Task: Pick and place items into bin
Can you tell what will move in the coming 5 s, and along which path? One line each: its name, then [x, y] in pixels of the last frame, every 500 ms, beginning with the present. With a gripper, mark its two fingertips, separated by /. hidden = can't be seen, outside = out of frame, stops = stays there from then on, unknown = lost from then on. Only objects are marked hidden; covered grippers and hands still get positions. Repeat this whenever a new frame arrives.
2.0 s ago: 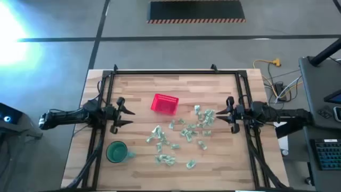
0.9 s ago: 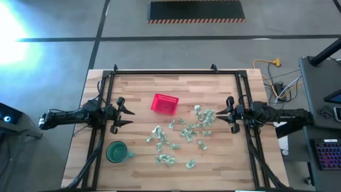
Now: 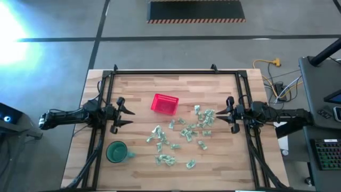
robot's left gripper: [136, 116]/[134, 122] [136, 116]/[134, 122] [136, 116]/[134, 122] [136, 116]/[134, 122] [136, 116]/[134, 122] [130, 109]/[128, 117] [127, 107]/[125, 114] [133, 107]/[132, 114] [140, 110]/[139, 116] stops
robot's right gripper: [216, 116]/[216, 114] [216, 116]/[216, 114] [216, 116]/[216, 114] [216, 116]/[216, 114] [216, 116]/[216, 114] [223, 111]/[223, 109] [222, 109]/[222, 107] [213, 106]/[214, 105] [217, 112]/[218, 110] [213, 121]/[214, 118] [212, 121]/[214, 117]

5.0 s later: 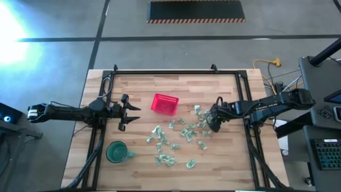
green wrapped candy: [210, 122] hidden hidden hidden hidden [188, 111] [185, 106] [173, 99] [170, 99] [167, 104] [167, 104]
robot's left gripper: [141, 110]/[140, 116] [141, 109]/[140, 116] [141, 109]/[140, 116] [141, 109]/[140, 116] [141, 109]/[140, 116] [141, 109]/[140, 116] [141, 109]/[140, 116] [141, 108]/[140, 115] [142, 109]/[142, 115] [144, 109]/[144, 115] [155, 119]/[153, 125]
robot's right gripper: [212, 121]/[214, 117] [210, 121]/[213, 118] [212, 120]/[213, 119] [211, 120]/[211, 120] [205, 126]/[205, 126] [188, 107]/[188, 107] [185, 103]/[185, 103] [174, 96]/[174, 96] [172, 97]/[172, 96] [171, 102]/[172, 98] [190, 108]/[191, 104]

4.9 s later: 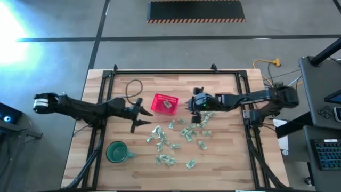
green wrapped candy: [150, 139] [150, 139] [150, 139] [150, 139] [150, 138] hidden [162, 109] [166, 107] [169, 106] [170, 108] [170, 110]
robot's left gripper: [153, 116]/[152, 122] [151, 129]/[151, 134] [152, 133]/[152, 139] [151, 135]/[151, 140] [151, 137]/[151, 138] [154, 137]/[154, 137] [161, 108]/[161, 108] [162, 100]/[162, 100] [164, 99]/[165, 99] [164, 98]/[165, 102] [164, 104]/[164, 108]
robot's right gripper: [186, 108]/[187, 104] [196, 111]/[196, 108] [196, 110]/[196, 108] [196, 110]/[196, 108] [196, 111]/[196, 109] [196, 111]/[196, 109] [196, 111]/[196, 109] [196, 111]/[196, 109] [197, 111]/[197, 109] [198, 112]/[198, 110] [204, 110]/[205, 108]

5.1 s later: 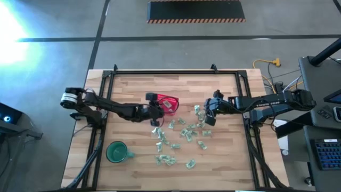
green wrapped candy: [197, 109] [197, 109] [197, 109] [197, 109] [197, 109] [195, 109] [191, 108] [184, 105] [178, 102] [174, 104] [173, 106]
robot's right gripper: [204, 109]/[204, 107] [197, 109]/[198, 104] [196, 108]/[199, 104] [196, 109]/[199, 106] [197, 112]/[199, 109] [197, 111]/[198, 110] [193, 108]/[193, 108] [184, 102]/[184, 102] [180, 98]/[180, 98] [174, 102]/[174, 102] [173, 102]/[173, 99]

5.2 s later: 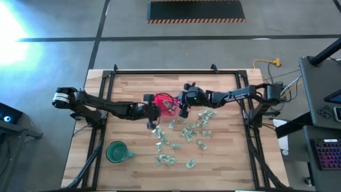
green wrapped candy: [156, 130] [156, 130] [156, 130] [156, 130] [156, 130] hidden [157, 130] [156, 123] [158, 113] [161, 102] [164, 99]
robot's left gripper: [161, 109]/[162, 113] [160, 124]/[159, 128] [155, 127]/[155, 131] [156, 129]/[155, 133] [157, 130]/[156, 134] [157, 132]/[157, 136] [157, 132]/[157, 133] [154, 128]/[154, 128] [159, 112]/[159, 112] [161, 104]/[161, 104] [164, 102]/[164, 102]
robot's right gripper: [174, 102]/[175, 98] [182, 104]/[183, 100] [185, 106]/[185, 103] stops

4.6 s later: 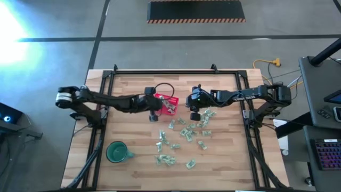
green wrapped candy: [182, 121] [182, 121] [182, 121] [182, 121] [182, 121] [182, 121] [182, 121] [183, 119] [179, 112] [172, 104] [169, 102]
robot's left gripper: [162, 102]/[162, 102] [164, 101]/[164, 101] [164, 99]/[164, 102] [160, 105]/[161, 109] [157, 115]/[157, 119] [156, 116]/[156, 120] stops
robot's right gripper: [186, 106]/[187, 104] [186, 106]/[187, 104] [186, 106]/[187, 105] [186, 118]/[185, 117] [183, 122]/[183, 118] [183, 123]/[183, 118] [184, 123]/[184, 120] [184, 121]/[184, 121] [181, 112]/[181, 111] [174, 101]/[174, 101] [171, 101]/[171, 101]

